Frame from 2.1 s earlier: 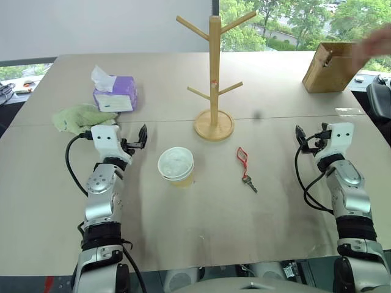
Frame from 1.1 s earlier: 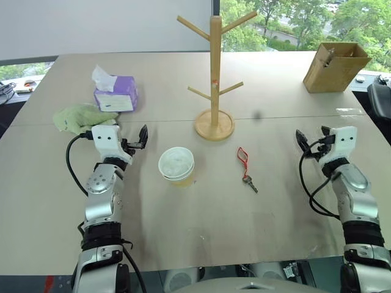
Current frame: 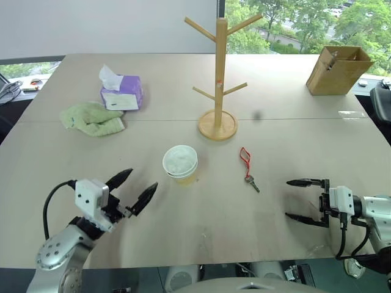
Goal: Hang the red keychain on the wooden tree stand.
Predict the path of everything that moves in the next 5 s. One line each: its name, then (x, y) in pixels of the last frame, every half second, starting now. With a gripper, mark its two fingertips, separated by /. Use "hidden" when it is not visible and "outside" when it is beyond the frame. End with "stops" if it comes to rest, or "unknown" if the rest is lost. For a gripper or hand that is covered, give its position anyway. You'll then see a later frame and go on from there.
white and yellow paper cup: (181, 165) (181, 165) (181, 165) (181, 165) (179, 163) (148, 155) (29, 150) (34, 147) (40, 145) stops
left gripper: (133, 168)/(158, 182) (161, 170)/(184, 189) (166, 167)/(189, 184) (171, 161)/(195, 178) (173, 155)/(198, 168) (144, 149)/(164, 154) (24, 146)/(45, 145) (29, 146)/(52, 143) (34, 146)/(60, 141) (65, 157)/(93, 151) (160, 151)/(185, 163)
right gripper: (285, 213)/(286, 183) (283, 215)/(283, 184) (280, 213)/(281, 179) (280, 214)/(280, 180) (279, 215)/(280, 181) (278, 214)/(279, 180) (272, 206)/(274, 172) (272, 206)/(274, 172) (271, 206)/(273, 172) (271, 200)/(274, 167) (264, 172)/(276, 149)

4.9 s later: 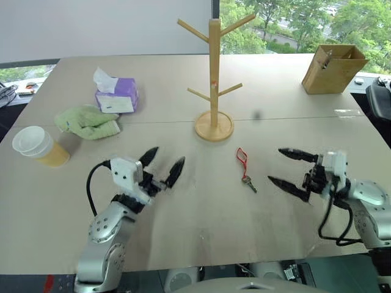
key with red loop: (245, 170) (248, 170) (247, 170) (245, 170) (244, 170) (243, 170) (239, 112) (227, 93) (223, 91) (220, 95) (217, 98)
left gripper: (159, 146)/(185, 156) (165, 167)/(187, 190) (173, 177)/(192, 204) (176, 179)/(195, 204) (177, 178)/(196, 203) (176, 175)/(196, 199) (179, 148)/(202, 172) (182, 104)/(208, 127) (182, 97)/(207, 118) (182, 98)/(209, 118) (156, 116)/(184, 120)
right gripper: (268, 176)/(278, 150) (247, 158)/(267, 148) (239, 168)/(257, 154) (233, 168)/(255, 157) (229, 172)/(250, 159) (239, 170)/(241, 164) (242, 117)/(244, 112) (232, 95)/(235, 90) (225, 90)/(227, 86) (221, 94)/(233, 77) (267, 109)/(288, 102)

